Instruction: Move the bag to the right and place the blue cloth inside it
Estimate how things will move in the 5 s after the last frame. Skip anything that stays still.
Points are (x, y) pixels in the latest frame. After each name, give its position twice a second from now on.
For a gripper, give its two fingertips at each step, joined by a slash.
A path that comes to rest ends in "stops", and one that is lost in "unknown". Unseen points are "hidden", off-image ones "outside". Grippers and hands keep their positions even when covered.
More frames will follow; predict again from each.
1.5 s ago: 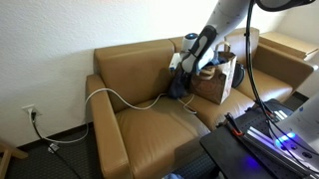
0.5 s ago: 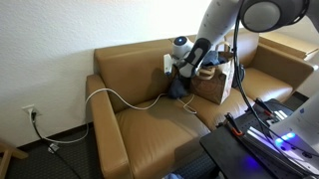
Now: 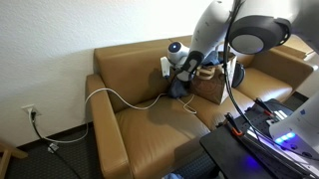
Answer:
blue cloth: (189, 75) (189, 75) (189, 75) (189, 75) (189, 74) (188, 70) (186, 64) (196, 57) (207, 49) (217, 45) (223, 51)
gripper: (179, 78)/(177, 68) (182, 76)/(178, 67) (182, 77)/(178, 68) (183, 77)/(181, 71) (179, 76)/(178, 75) (176, 68)/(176, 67) (178, 52)/(178, 51) (190, 32)/(190, 32) (213, 18)/(213, 17) (237, 14)/(237, 14) (246, 40)/(247, 40)

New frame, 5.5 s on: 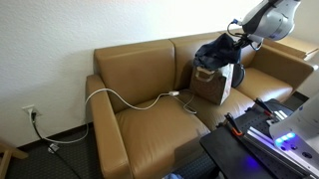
blue cloth: (217, 52) (213, 51) (212, 51) (211, 54) (212, 57) (213, 59) (215, 63) (211, 63) stops
gripper: (233, 51)/(233, 51) (222, 44)/(223, 44) (219, 39)/(220, 39) (216, 51)/(216, 51) (214, 63)/(214, 63) (228, 64)/(228, 64) (227, 80)/(228, 81) (222, 68)/(230, 69) (233, 52)/(248, 52) (215, 42)/(229, 42) (220, 50)/(233, 47)

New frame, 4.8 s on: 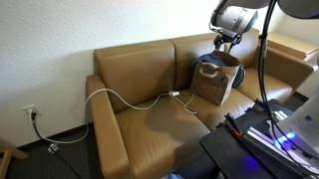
blue cloth: (210, 63) (210, 63) (210, 63) (211, 63) (211, 64) (212, 63) (220, 62) (228, 60) (234, 60) (224, 63) (220, 62)
gripper: (217, 48)/(230, 47) (219, 52)/(232, 48) (215, 57)/(226, 52) (210, 60)/(218, 54) (205, 63)/(214, 57) (205, 62)/(212, 57) (212, 57)/(214, 55) (234, 47)/(234, 47) (247, 50)/(248, 50) (226, 57)/(226, 57) (219, 59)/(219, 58)

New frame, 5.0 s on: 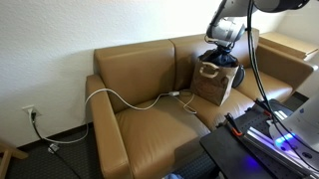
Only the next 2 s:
blue cloth: (220, 62) (219, 68) (218, 71) hidden hidden
gripper: (219, 59)/(219, 58) (212, 68)/(212, 68) (219, 75)/(222, 75) (217, 61)/(226, 60) (223, 49)/(235, 48)

